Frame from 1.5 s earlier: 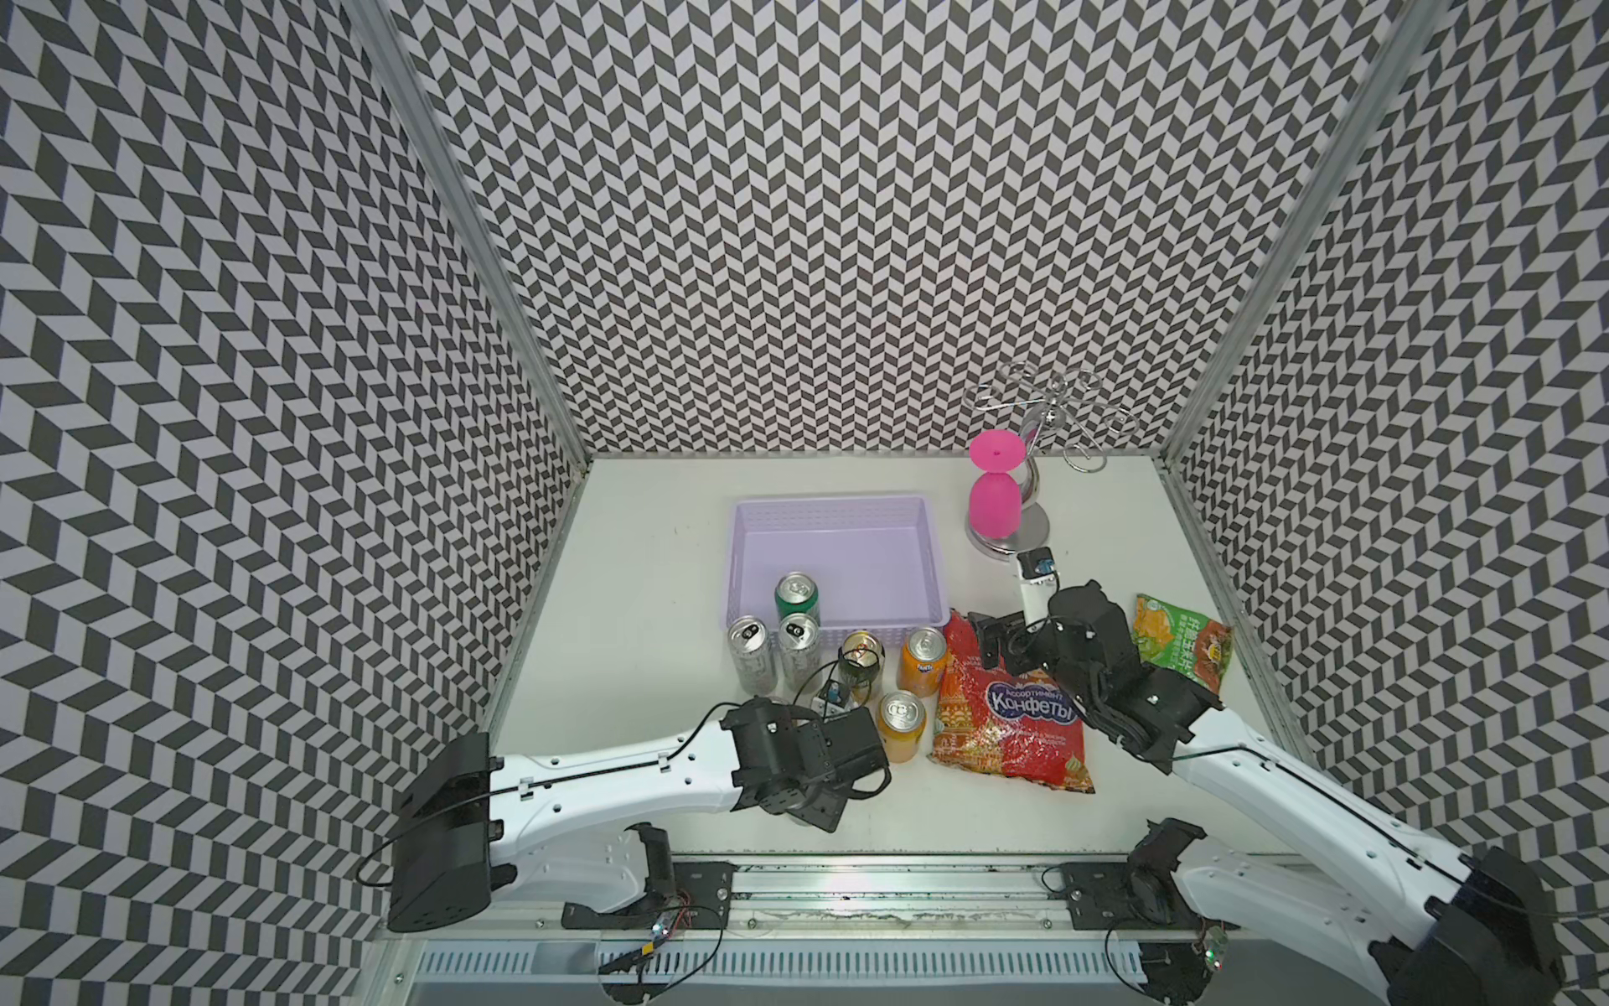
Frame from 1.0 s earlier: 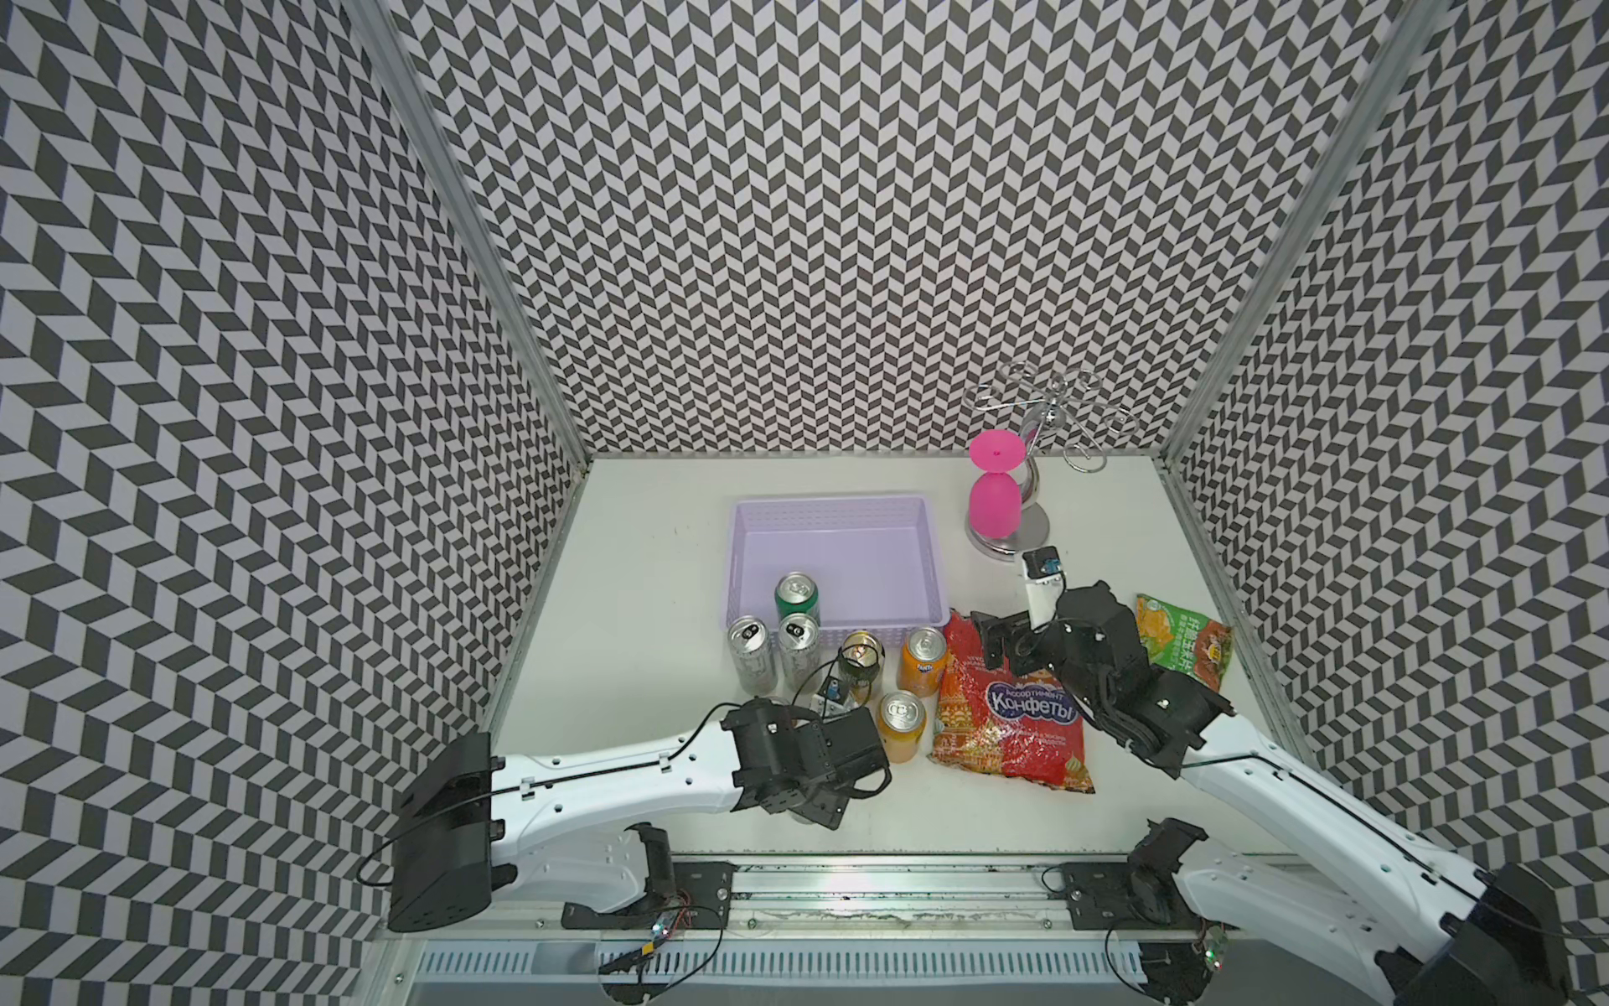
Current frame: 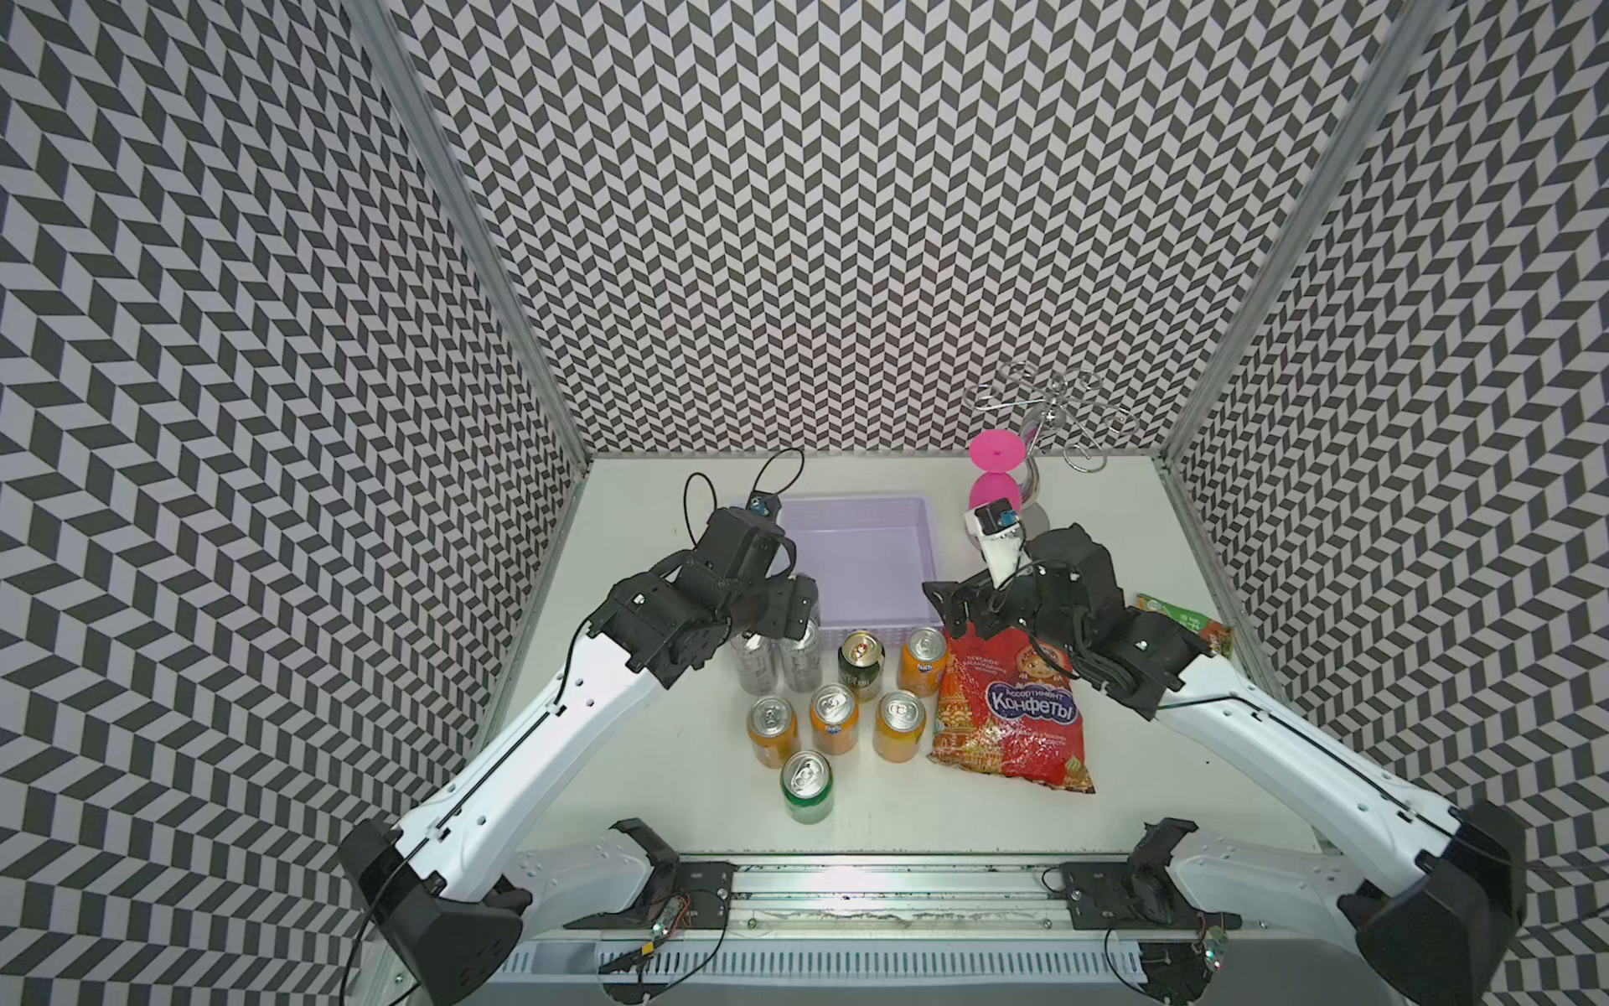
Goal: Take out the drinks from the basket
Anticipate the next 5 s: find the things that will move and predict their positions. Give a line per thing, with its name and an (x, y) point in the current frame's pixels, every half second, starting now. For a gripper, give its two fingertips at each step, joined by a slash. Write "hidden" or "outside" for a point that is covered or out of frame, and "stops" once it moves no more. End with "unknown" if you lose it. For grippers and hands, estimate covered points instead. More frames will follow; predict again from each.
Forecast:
green drink can: hidden hidden hidden hidden hidden hidden (820, 551) (831, 573) (853, 637) (880, 739) (872, 767)
robot's left gripper: (737, 578)/(805, 594) (648, 567)/(714, 559) (637, 581)/(697, 564) (635, 587)/(694, 569) stops
robot's right gripper: (923, 588)/(978, 557) (809, 570)/(863, 537) (766, 590)/(817, 557) (766, 602)/(809, 575) (771, 609)/(809, 584) (778, 606)/(812, 583) (792, 576)/(827, 553) (816, 539)/(856, 513) (839, 649)/(873, 606) (871, 751)/(897, 701) (864, 784)/(888, 735)

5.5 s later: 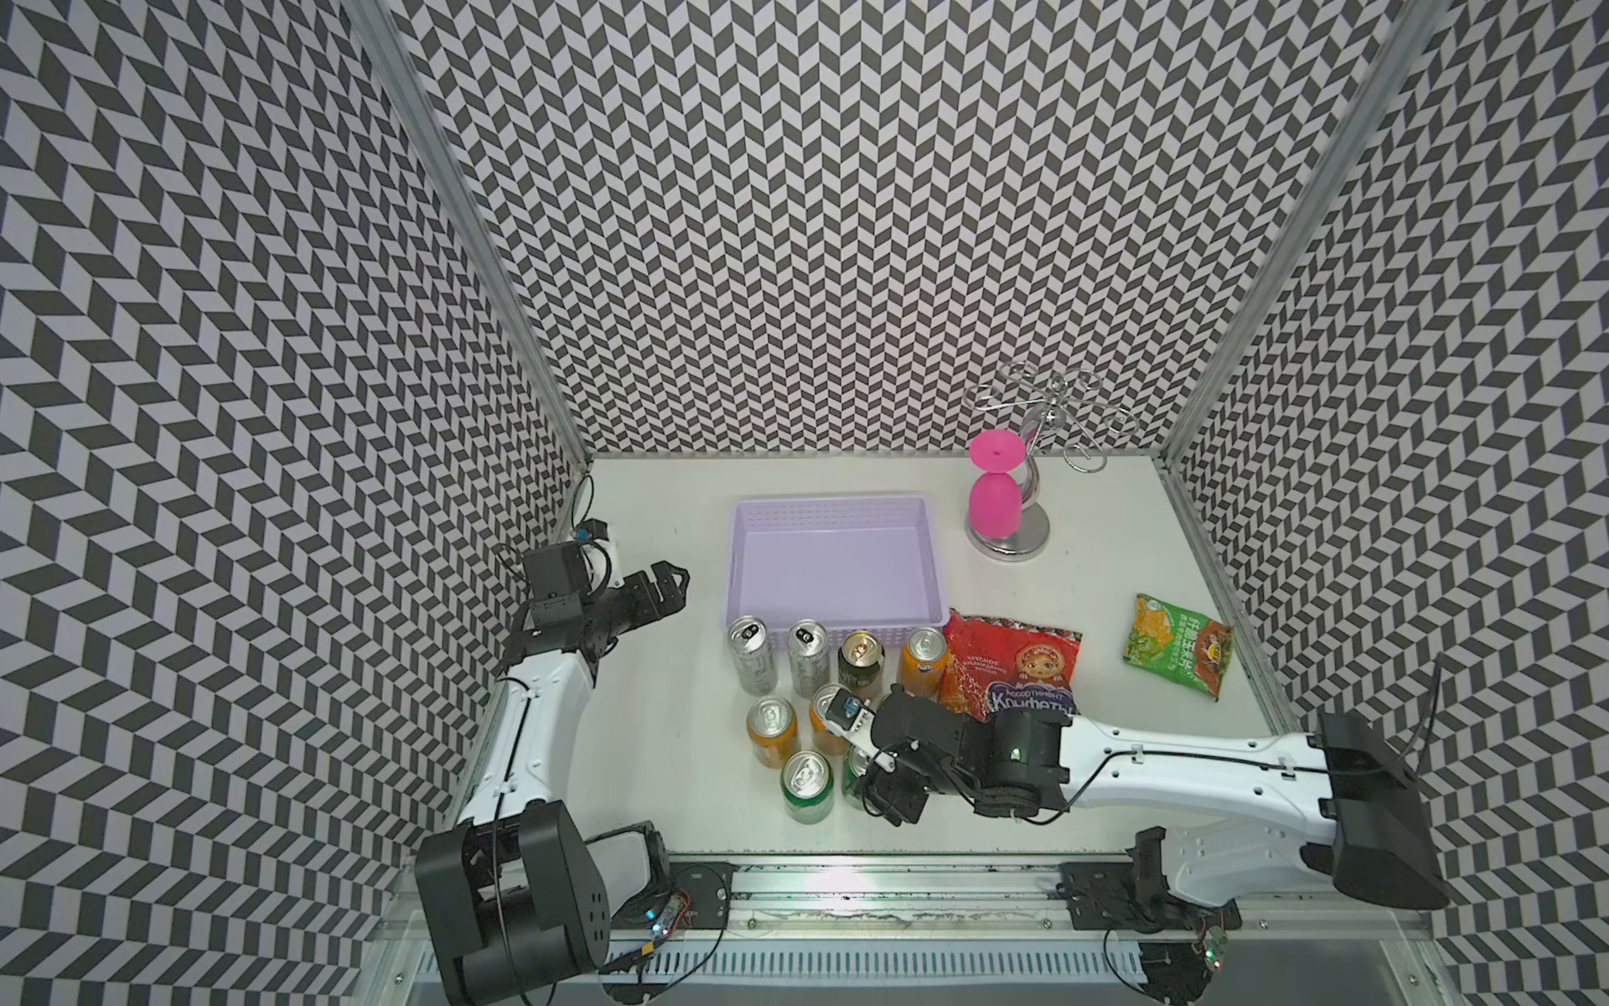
robot's left gripper: (634, 596)/(687, 575) (635, 595)/(687, 574) (636, 594)/(688, 574) (637, 592)/(689, 573) (634, 582)/(686, 565) (594, 568)/(648, 538) (578, 624)/(626, 585) (570, 614)/(627, 581) (583, 603)/(643, 579) (635, 582)/(697, 575) (642, 578)/(704, 574)
robot's right gripper: (851, 790)/(874, 742) (856, 799)/(878, 752) (844, 801)/(874, 737) (832, 725)/(873, 654) (972, 530)/(1040, 499) (1072, 537)/(1148, 540) (1117, 580)/(1184, 606) (1088, 581)/(1153, 596) (1077, 562)/(1141, 572) stops

